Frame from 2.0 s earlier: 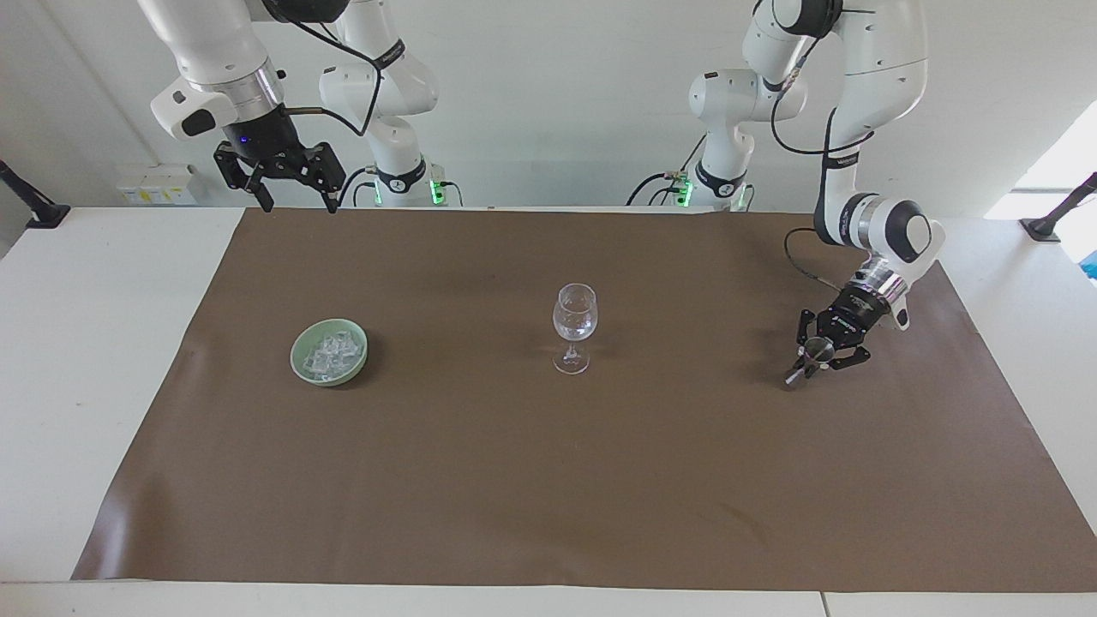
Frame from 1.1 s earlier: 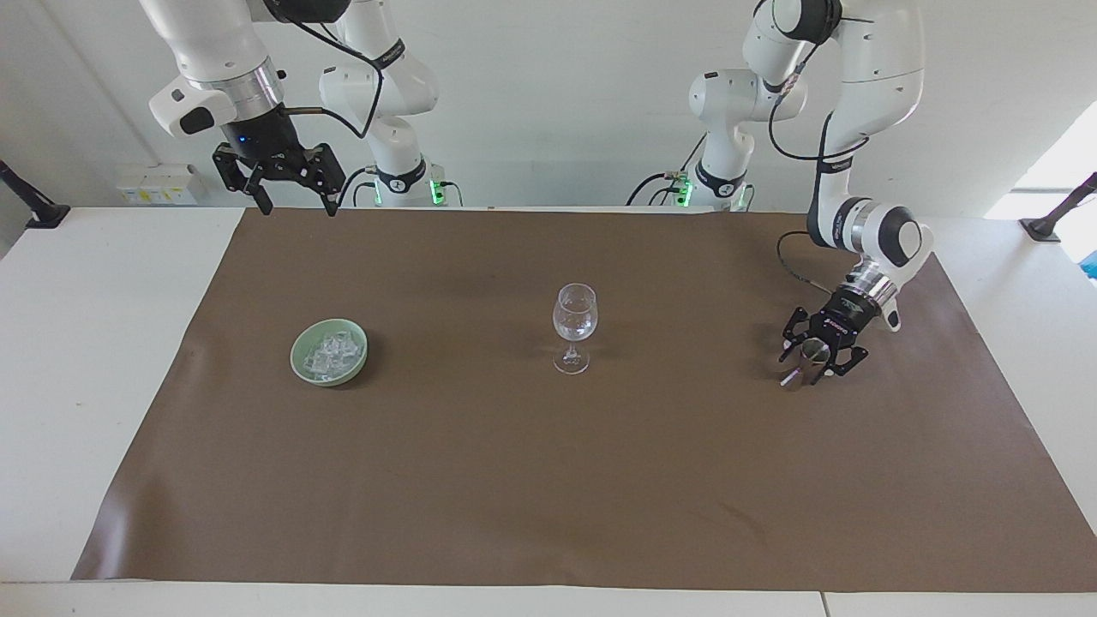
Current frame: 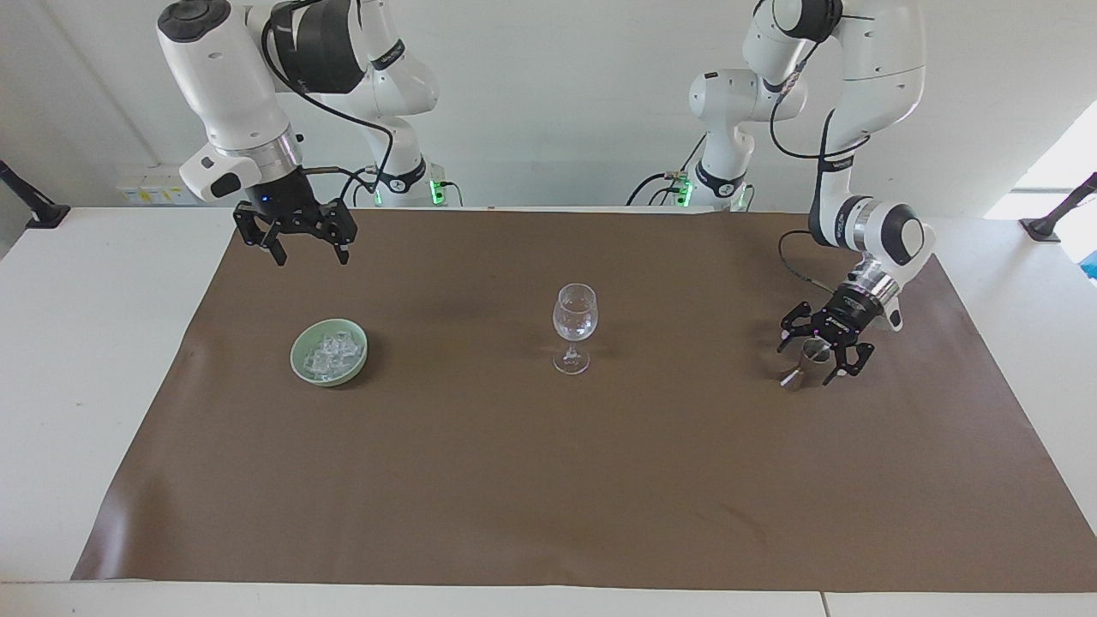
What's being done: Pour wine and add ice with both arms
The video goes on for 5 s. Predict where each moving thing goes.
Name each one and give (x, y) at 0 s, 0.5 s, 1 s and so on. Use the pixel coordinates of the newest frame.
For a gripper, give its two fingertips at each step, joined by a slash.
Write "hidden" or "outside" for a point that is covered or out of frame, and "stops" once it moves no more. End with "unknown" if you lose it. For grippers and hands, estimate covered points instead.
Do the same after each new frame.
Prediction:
robot's left gripper: (826, 383)/(783, 353) (830, 374)/(788, 344) (839, 360)/(800, 329) (869, 347)/(833, 317) (897, 338)/(866, 310) (914, 325)/(893, 298) (897, 308)/(899, 285) (896, 280)/(918, 260) (890, 249)/(929, 235) (863, 219)/(915, 211) (848, 184)/(906, 182)
robot's right gripper: (285, 262)/(343, 261) (294, 290)/(350, 281) (298, 322)/(351, 307) (306, 349)/(356, 333) (307, 348)/(355, 332) (313, 350)/(351, 338) (314, 353)/(345, 343) (317, 350)/(345, 341) (317, 347)/(345, 339) (322, 346)/(340, 341) (322, 344)/(334, 340)

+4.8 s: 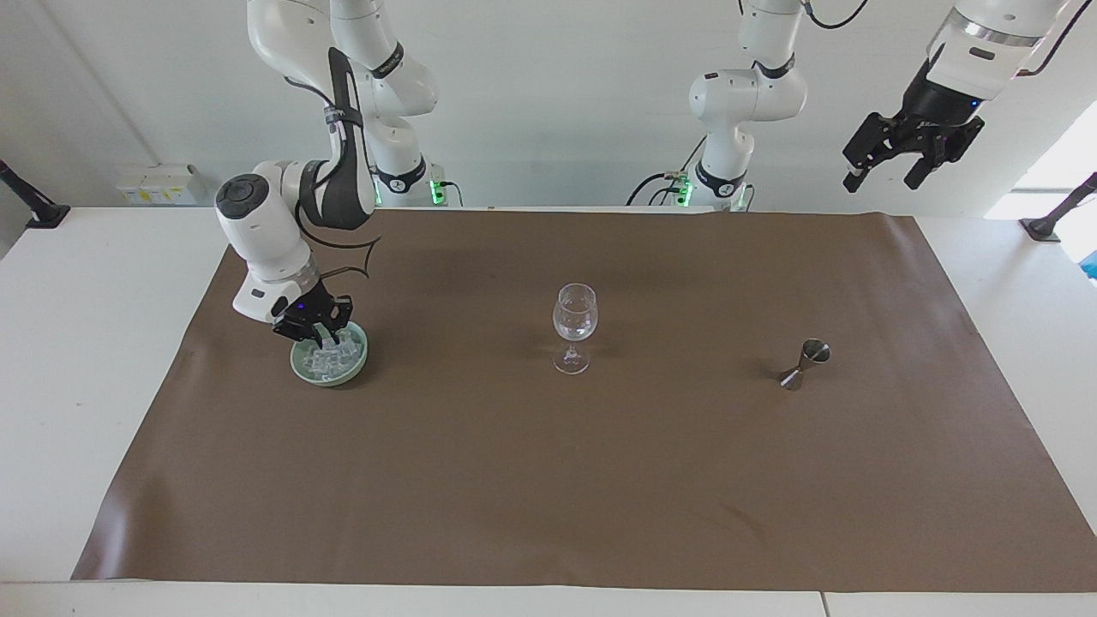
clear ice cube: (327, 343) (321, 337) (330, 331) (381, 331) (456, 328) (528, 311) (565, 297) (573, 295) stops
robot's right gripper: (324, 345)/(335, 341) (314, 339)/(327, 336) (319, 330)/(332, 328) (371, 325)/(384, 325) (453, 327)/(467, 327) (531, 310)/(545, 309) (568, 292)/(580, 292) (572, 294)/(584, 295) stops

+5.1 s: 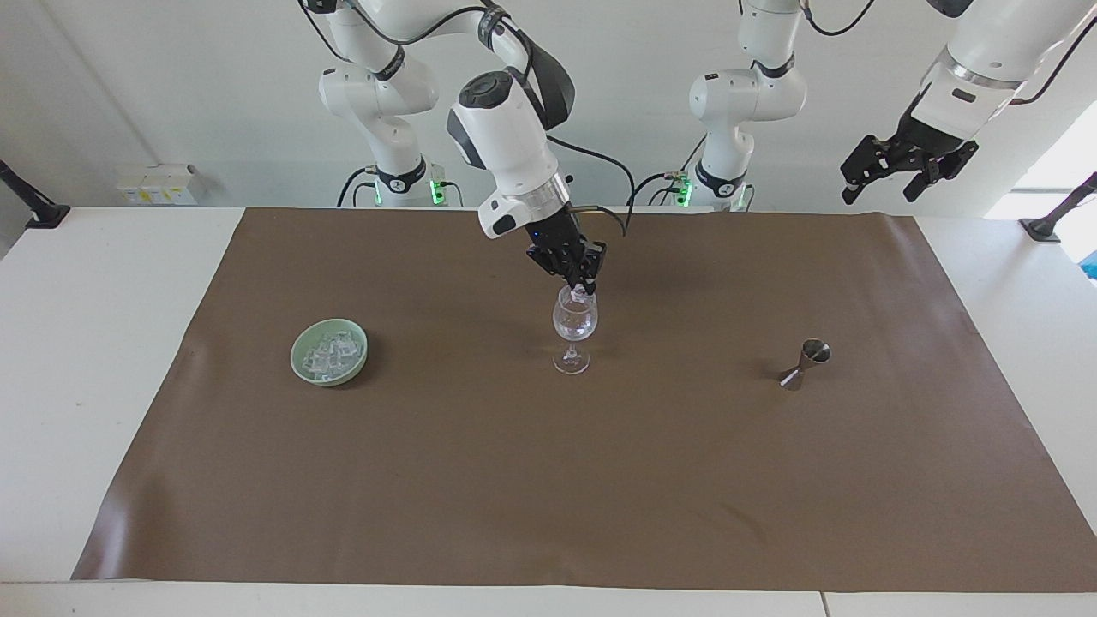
clear ice cube: (579, 293) (579, 293) (576, 316) stops
robot's right gripper: (579, 291)/(590, 292) (578, 291)/(590, 292) (575, 290)/(593, 292) (566, 288)/(599, 292) (510, 308)/(559, 315) (411, 313)/(461, 325) (322, 282)/(376, 294) (282, 249)/(339, 260) (258, 227)/(316, 234) (225, 222)/(284, 227) (245, 223)/(305, 227)

